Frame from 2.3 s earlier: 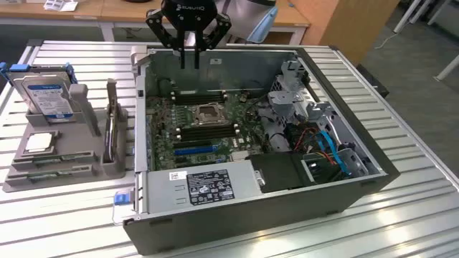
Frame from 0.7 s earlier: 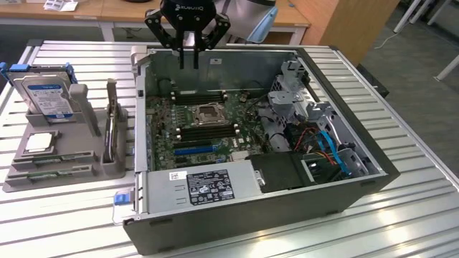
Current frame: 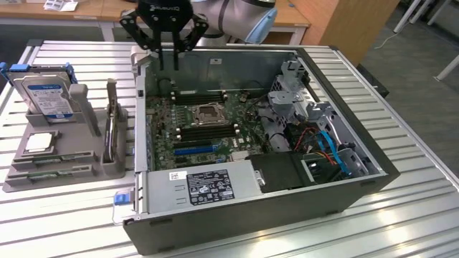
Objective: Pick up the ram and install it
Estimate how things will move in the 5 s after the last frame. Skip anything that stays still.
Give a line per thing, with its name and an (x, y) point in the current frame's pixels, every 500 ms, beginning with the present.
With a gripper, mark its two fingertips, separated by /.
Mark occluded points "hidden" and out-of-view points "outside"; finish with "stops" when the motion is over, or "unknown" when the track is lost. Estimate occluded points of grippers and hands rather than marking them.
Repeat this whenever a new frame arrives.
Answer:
gripper: (170, 66)/(157, 66) (157, 67)/(144, 67) (144, 69)/(131, 69) (131, 71)/(117, 71) (117, 73)/(103, 73) (103, 75)/(89, 75) (89, 76)/(74, 76) (74, 77)/(59, 77) (59, 79)/(44, 79) (44, 80)/(28, 80) (43, 80)/(27, 80)

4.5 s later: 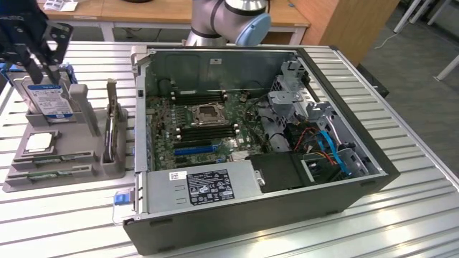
gripper: (44, 80)/(28, 80) (43, 80)/(27, 80) (43, 80)/(27, 80) (43, 80)/(27, 80) (44, 82)/(28, 82) (45, 84)/(29, 85) (45, 84)/(29, 85) (40, 78)/(24, 80) (36, 75)/(19, 76) stops

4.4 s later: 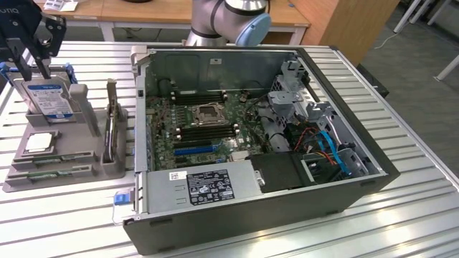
gripper: (35, 75)/(18, 76) (35, 75)/(18, 77) (35, 76)/(18, 78) (35, 76)/(18, 80) (35, 77)/(18, 81) (34, 78)/(18, 83) (34, 79)/(19, 84) (34, 80)/(19, 86) (33, 81)/(20, 87) stops

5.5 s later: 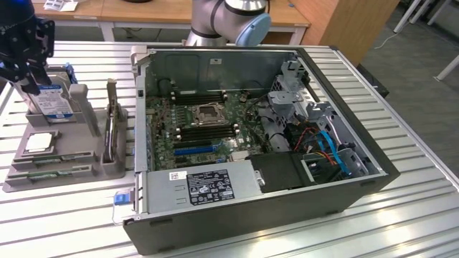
gripper: (32, 84)/(22, 92) (32, 85)/(23, 93) (32, 86)/(24, 94) (32, 87)/(25, 96) (31, 88)/(26, 97) (31, 89)/(27, 97) (33, 92)/(29, 100) (34, 96)/(31, 104) (36, 100)/(32, 108) (36, 107)/(32, 116) (34, 118)/(30, 127)

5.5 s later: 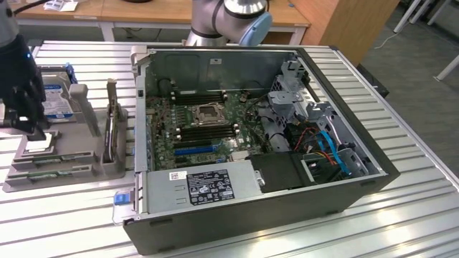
gripper: (31, 129)/(27, 139) (29, 138)/(25, 149) (29, 142)/(25, 153) (29, 146)/(25, 156) (30, 150)/(27, 160) (32, 154)/(28, 164) (34, 157)/(30, 168) (36, 161)/(32, 172) (37, 165)/(34, 175) (39, 168)/(36, 179) (41, 171)/(37, 182)

